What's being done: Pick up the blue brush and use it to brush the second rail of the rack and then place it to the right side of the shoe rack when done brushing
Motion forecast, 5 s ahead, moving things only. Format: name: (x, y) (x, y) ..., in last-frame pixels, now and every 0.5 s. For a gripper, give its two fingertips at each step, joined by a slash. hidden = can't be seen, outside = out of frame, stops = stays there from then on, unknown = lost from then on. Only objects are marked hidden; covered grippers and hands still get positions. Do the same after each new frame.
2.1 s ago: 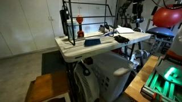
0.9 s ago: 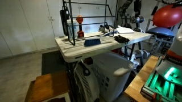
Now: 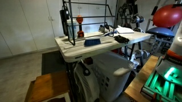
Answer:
gripper: (131, 15)/(134, 18) (126, 15)/(131, 19) (116, 21)/(121, 24) (111, 26)/(117, 29) (110, 27)/(116, 29) (108, 28)/(114, 30) (106, 30)/(112, 33) (105, 33)/(110, 35) (104, 36)/(107, 37) (104, 36)/(106, 37) (105, 33)/(107, 34)

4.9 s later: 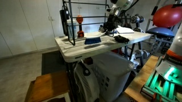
blue hand brush: (99, 37) (101, 34) (103, 23) (105, 10) (104, 9) (103, 10) (101, 12) (104, 14) (110, 14) (112, 14) (106, 15)
gripper: (104, 34)/(106, 35) (107, 32)/(110, 33) (114, 29)/(116, 30) (116, 15)/(117, 15) (113, 11)/(114, 11) (112, 14)/(113, 14) (111, 16)/(111, 16) (113, 17)/(112, 17) (117, 17)/(116, 17) (119, 18)/(118, 17) (113, 20)/(112, 20)

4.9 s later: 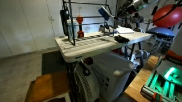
blue hand brush: (108, 14) (101, 15) (102, 15) (105, 15) (107, 15) (111, 16) (114, 16) (119, 14) (126, 17) (130, 23) (131, 26)
gripper: (115, 20)/(114, 19) (109, 21)/(108, 21) (105, 21)/(104, 21) (107, 21)/(107, 21) (115, 21)/(114, 20) (119, 21)/(118, 20) (121, 21)/(121, 21) (128, 17)/(129, 17) (135, 19)/(137, 19) (140, 23)/(141, 23) (143, 26)/(143, 26)

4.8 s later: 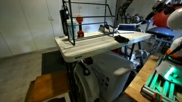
blue hand brush: (133, 25) (129, 26) (126, 27) (125, 30) (124, 30) (123, 30) (121, 31) (118, 34) stops
gripper: (142, 24)/(142, 24) (142, 26)/(141, 26) (134, 25)/(133, 25) (131, 29)/(129, 29) (129, 28)/(128, 29) (128, 29)/(127, 29) (127, 29)/(125, 30) (128, 28)/(124, 29) (128, 27)/(125, 28) (132, 25)/(130, 25) (134, 16)/(132, 16)

